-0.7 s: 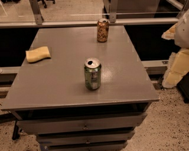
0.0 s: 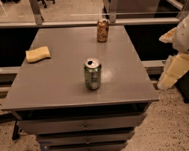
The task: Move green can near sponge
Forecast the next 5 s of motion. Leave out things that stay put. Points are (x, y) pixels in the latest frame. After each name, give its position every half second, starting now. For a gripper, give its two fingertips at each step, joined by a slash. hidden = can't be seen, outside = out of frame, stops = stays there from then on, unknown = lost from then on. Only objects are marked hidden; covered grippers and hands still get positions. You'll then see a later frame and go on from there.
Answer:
green soda can: (93, 74) (93, 74) (93, 74) (93, 74) (93, 74) (93, 74) (93, 72) (93, 69) (93, 69) (92, 68) (85, 61)
robot gripper with yellow fingers: (159, 39)/(159, 87) (146, 48)/(142, 91) (132, 58)/(125, 95) (119, 63)/(111, 97) (106, 64)/(97, 97) (95, 63)/(85, 92) (90, 63)/(80, 86) (87, 62)/(80, 79) (86, 62)/(79, 77) (85, 62)/(78, 77) (78, 56)/(71, 69)

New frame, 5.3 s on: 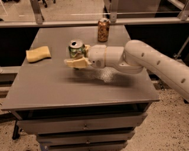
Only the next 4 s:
green soda can: (78, 54) (67, 47) (60, 44) (58, 44) (56, 45) (56, 46) (55, 47) stops
robot gripper with yellow fingers: (72, 49)/(65, 62) (61, 43)/(55, 54) (55, 40)/(49, 50) (53, 40)/(47, 50) (51, 41)/(45, 50) (51, 41)/(45, 52) (53, 40)/(46, 58) (65, 40)/(52, 63) (78, 38)/(63, 66)

